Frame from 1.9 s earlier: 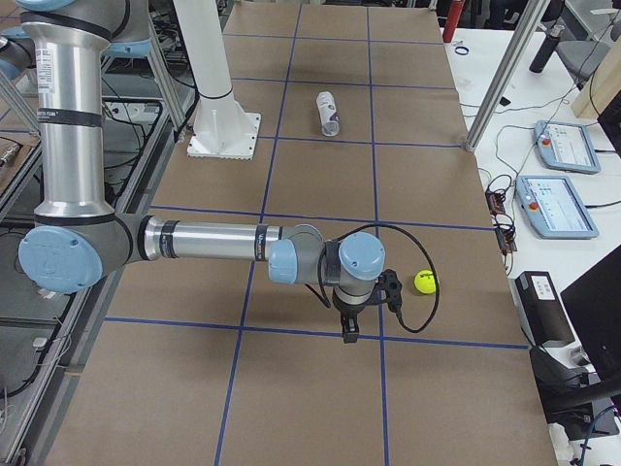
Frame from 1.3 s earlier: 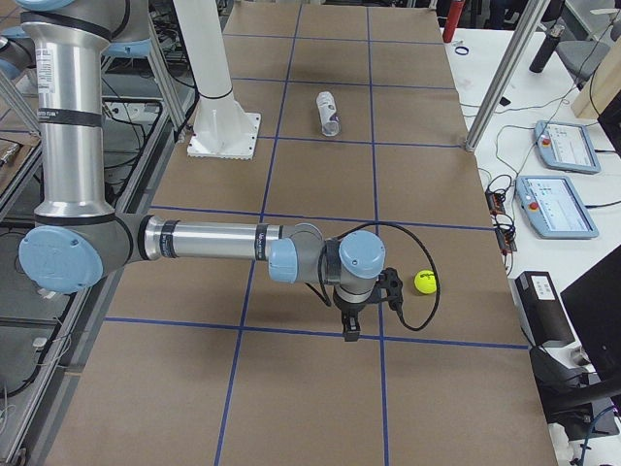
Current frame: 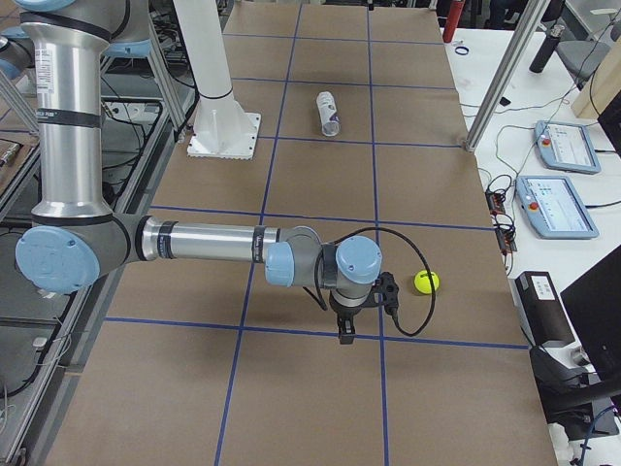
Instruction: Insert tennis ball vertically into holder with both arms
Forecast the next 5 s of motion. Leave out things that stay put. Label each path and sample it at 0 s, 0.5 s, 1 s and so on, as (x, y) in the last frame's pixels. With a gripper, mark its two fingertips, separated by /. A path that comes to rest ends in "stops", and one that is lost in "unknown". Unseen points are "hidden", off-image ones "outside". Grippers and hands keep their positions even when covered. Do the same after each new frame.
robot's left gripper: (381, 10)/(368, 14) (370, 47)/(352, 48) (356, 73)/(335, 75) (352, 98)/(331, 101) (346, 111)/(324, 113) (344, 118)/(322, 120) (343, 120)/(322, 122) (341, 123)/(320, 125) stops

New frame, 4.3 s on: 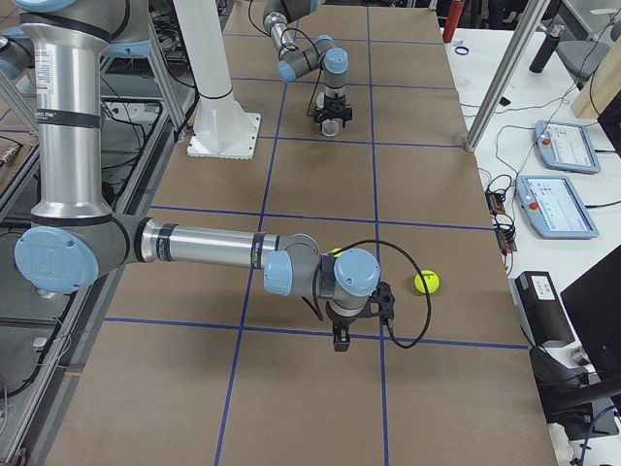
white tennis ball can: (328, 114) (329, 114) (330, 114) (329, 114) (330, 112) (336, 102) (343, 93) (353, 94) (361, 96) (366, 99) (363, 102)
robot's left gripper: (340, 128)/(320, 130) (341, 128)/(321, 129) (342, 128)/(322, 130) (341, 129)/(321, 131) (338, 130)/(321, 132) (342, 119)/(324, 121) (360, 93)/(341, 100) (373, 81)/(356, 88) (379, 78)/(364, 83) stops
robot's right gripper: (335, 307)/(338, 341) (335, 307)/(338, 341) (335, 307)/(337, 342) (335, 307)/(337, 342) (336, 306)/(339, 341) (337, 305)/(339, 339) (339, 303)/(342, 337) (341, 299)/(345, 333) (344, 296)/(348, 330) stops

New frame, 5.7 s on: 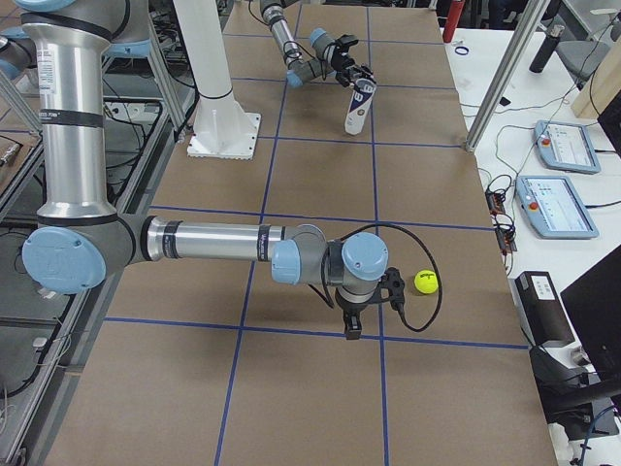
robot's left gripper: (372, 85)/(358, 91) (370, 87)/(355, 94) (368, 87)/(353, 93) (368, 87)/(354, 94) (367, 89)/(353, 96) (367, 89)/(352, 96) (367, 87)/(350, 95) (367, 82)/(349, 90) (364, 69)/(345, 76) (365, 54)/(348, 62) (367, 53)/(350, 57)
robot's right gripper: (345, 296)/(349, 330) (345, 296)/(349, 331) (344, 297)/(348, 331) (344, 297)/(348, 331) (344, 297)/(348, 331) (345, 296)/(349, 330) (345, 296)/(349, 330) (345, 296)/(349, 330) (346, 295)/(351, 329) (356, 281)/(364, 314) (353, 279)/(360, 312)

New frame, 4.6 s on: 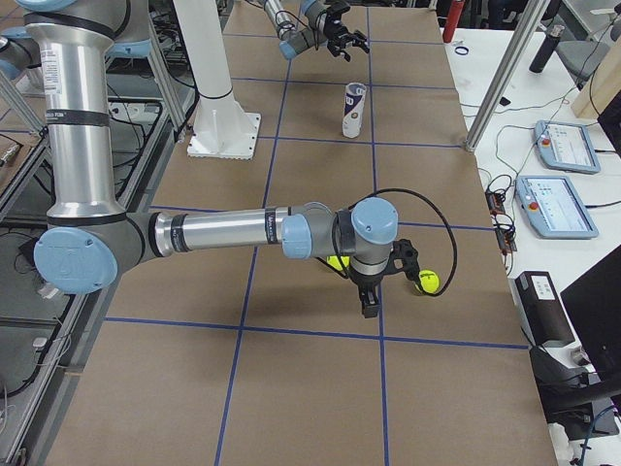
yellow tennis ball: (338, 259) (338, 259) (338, 259) (338, 259) (338, 259) (338, 259) (338, 257) (339, 253) (340, 249) (351, 230) (366, 203)
robot's left gripper: (366, 52)/(348, 60) (366, 53)/(350, 57) (364, 59)/(349, 62) (363, 63)/(349, 67) (364, 67)/(350, 70) (365, 67)/(351, 71) (365, 68)/(351, 72) (366, 69)/(352, 72) (366, 69)/(352, 72) (366, 69)/(352, 73) (359, 81)/(344, 84)
robot's right gripper: (359, 278)/(367, 310) (351, 279)/(358, 312) (354, 253)/(354, 284) (351, 225)/(351, 252) (346, 227)/(348, 251) (344, 241)/(348, 264) (340, 244)/(344, 267) (336, 248)/(340, 271) (341, 244)/(345, 261) (352, 226)/(356, 242) (369, 196)/(372, 212)

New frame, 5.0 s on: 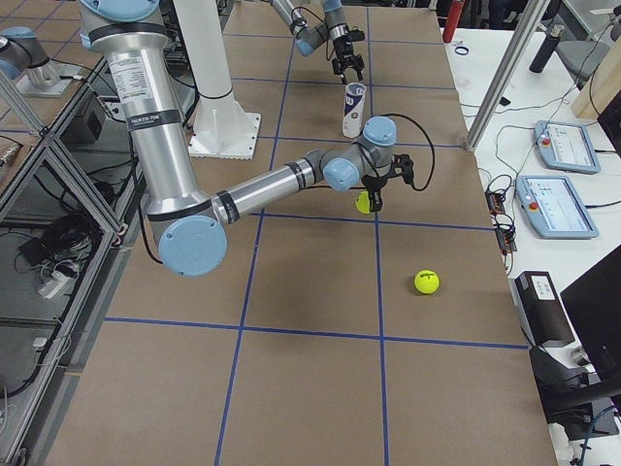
yellow tennis ball: (367, 202) (369, 182) (372, 162) (374, 149) (374, 145) (374, 145) (374, 145) (374, 145) (374, 144) stops
robot's left gripper: (358, 81)/(344, 85) (350, 93)/(335, 98) (341, 106)/(325, 111) (343, 111)/(328, 117) (344, 111)/(329, 117) (346, 110)/(331, 117) (350, 112)/(335, 119) (354, 110)/(340, 118) (356, 114)/(342, 122) stops
robot's right gripper: (369, 195)/(373, 211) (375, 173)/(377, 189) (377, 150)/(378, 166) (379, 140)/(379, 156) (379, 138)/(379, 154) stops

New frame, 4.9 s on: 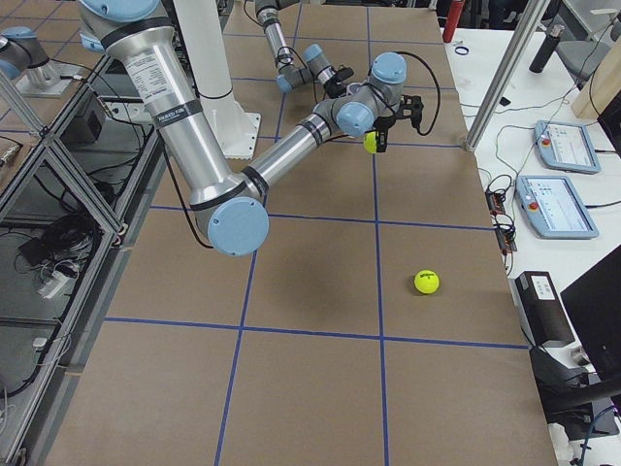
yellow tennis ball: (375, 142) (373, 130) (371, 119) (366, 99) (361, 78) (359, 77) (360, 79) (361, 81) (362, 83) (359, 97) (355, 112)
robot's right gripper: (379, 135)/(379, 152) (379, 129)/(379, 146) (377, 113)/(377, 130) (372, 92)/(371, 108) (366, 71)/(364, 87) (364, 70)/(362, 86) (366, 72)/(365, 87) (367, 76)/(366, 91) (367, 77)/(365, 92) (368, 72)/(365, 92) (367, 70)/(365, 91)

